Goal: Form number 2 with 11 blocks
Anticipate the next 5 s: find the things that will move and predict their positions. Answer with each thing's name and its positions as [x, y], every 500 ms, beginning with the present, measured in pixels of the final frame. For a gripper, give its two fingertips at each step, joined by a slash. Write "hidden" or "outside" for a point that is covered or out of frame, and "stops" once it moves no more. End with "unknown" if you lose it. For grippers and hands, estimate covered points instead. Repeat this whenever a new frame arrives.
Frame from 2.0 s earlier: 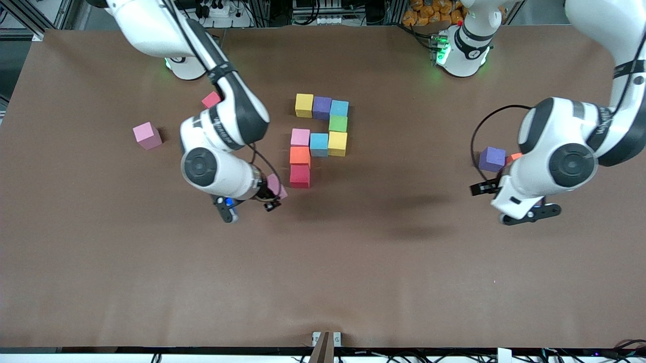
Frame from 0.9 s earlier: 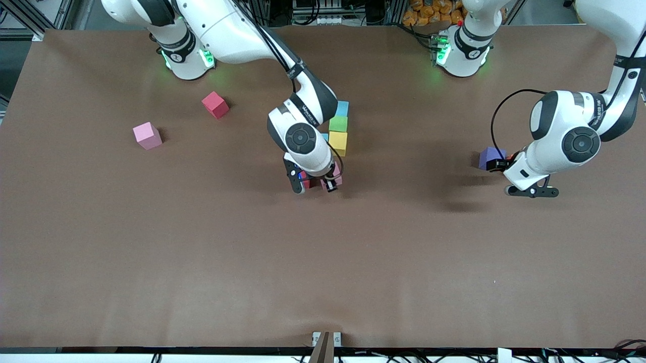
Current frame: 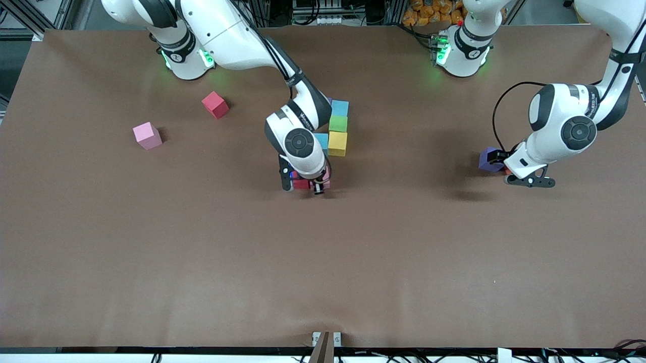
robot's left gripper: [492, 162]/[520, 164] [488, 160]/[516, 163] [485, 160]/[513, 163] stops
robot's right gripper: [318, 173]/[320, 188] [315, 178]/[316, 193] [318, 176]/[319, 191] [317, 175]/[318, 190] [316, 175]/[318, 189] [314, 173]/[315, 188] [313, 169]/[315, 191] [313, 167]/[315, 192] [315, 164]/[317, 189] [315, 159]/[317, 185] [288, 176]/[291, 203]

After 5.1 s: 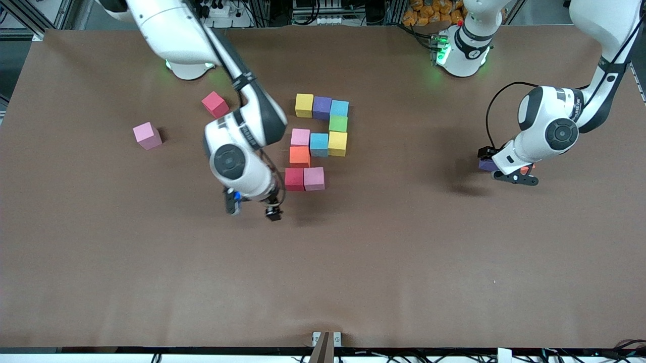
purple cube: [492, 159] [492, 159] [492, 159] [492, 159] [492, 159] [492, 161] [492, 164] [494, 173] [473, 183] [444, 190] [413, 191]
robot's left gripper: [483, 159]/[510, 163] [483, 159]/[509, 163] [485, 158]/[511, 162] [484, 158]/[507, 161] [484, 159]/[503, 161] [485, 159]/[501, 162] [486, 163]/[501, 165] [487, 172]/[503, 174] [466, 183]/[483, 182] [437, 192]/[452, 187] [408, 197]/[420, 187]
robot's right gripper: [277, 183]/[280, 211] [221, 201]/[229, 228] [158, 207]/[174, 230] [119, 188]/[143, 199] [103, 167]/[137, 171] [104, 158]/[139, 160] [84, 147]/[123, 147] [59, 144]/[100, 146] [27, 142]/[68, 147] stops

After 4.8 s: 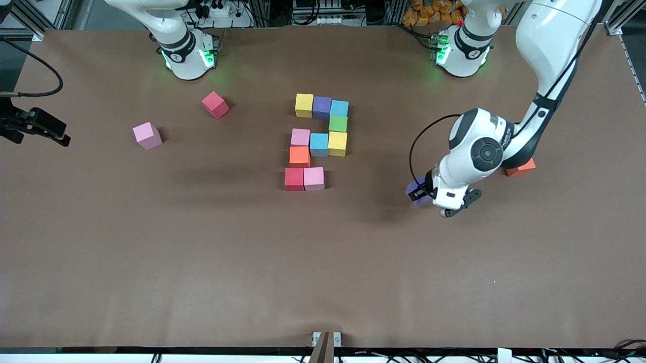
purple cube: [419, 192] [400, 188] [372, 181] [356, 181] [351, 180] [352, 180] [349, 179] [347, 178] [345, 177] stops
robot's left gripper: [414, 196]/[427, 187] [396, 195]/[406, 183] [368, 188]/[376, 175] [354, 191]/[358, 175] [349, 190]/[352, 174] [350, 190]/[352, 174] [347, 188]/[348, 173] [346, 187]/[346, 172] [344, 186]/[344, 171] stops
robot's right gripper: [25, 140]/[68, 143] [17, 140]/[61, 143] [34, 151]/[78, 150] [35, 159]/[80, 157] [34, 161]/[79, 159] [37, 162]/[81, 160] [38, 163]/[82, 160] [44, 163]/[87, 161] stops

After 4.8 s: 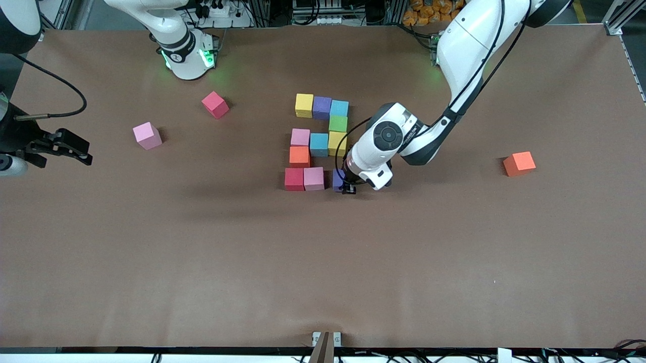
robot's left gripper: [342, 189]/[341, 173] [339, 188]/[339, 173] [337, 187]/[338, 172] [336, 188]/[337, 172] [335, 188]/[335, 173] [332, 188]/[333, 172] [333, 192]/[334, 168] [333, 193]/[334, 169] [333, 192]/[334, 166] [336, 186]/[337, 159] [360, 188]/[367, 160]
robot's right gripper: [48, 164]/[90, 162] [48, 164]/[90, 162] [49, 165]/[91, 163] [49, 165]/[91, 163] [50, 166]/[92, 164] [52, 168]/[93, 166] [50, 168]/[92, 166] [50, 168]/[91, 166] [45, 165]/[86, 164] [36, 158]/[78, 157] [37, 158]/[79, 158]

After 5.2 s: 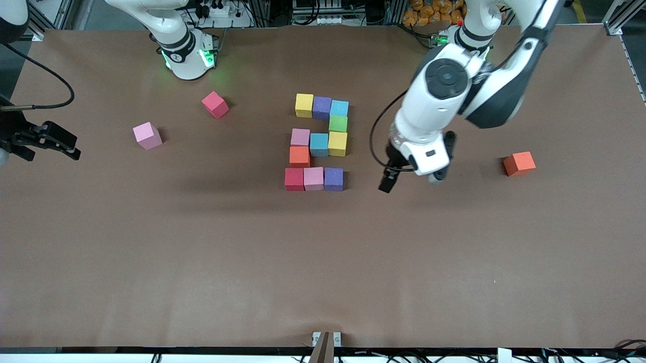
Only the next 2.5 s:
robot's left gripper: [382, 188]/[392, 160] [422, 171]/[445, 146] [497, 148]/[536, 137] [560, 134]/[605, 131] [567, 133]/[612, 130] [560, 133]/[605, 130]

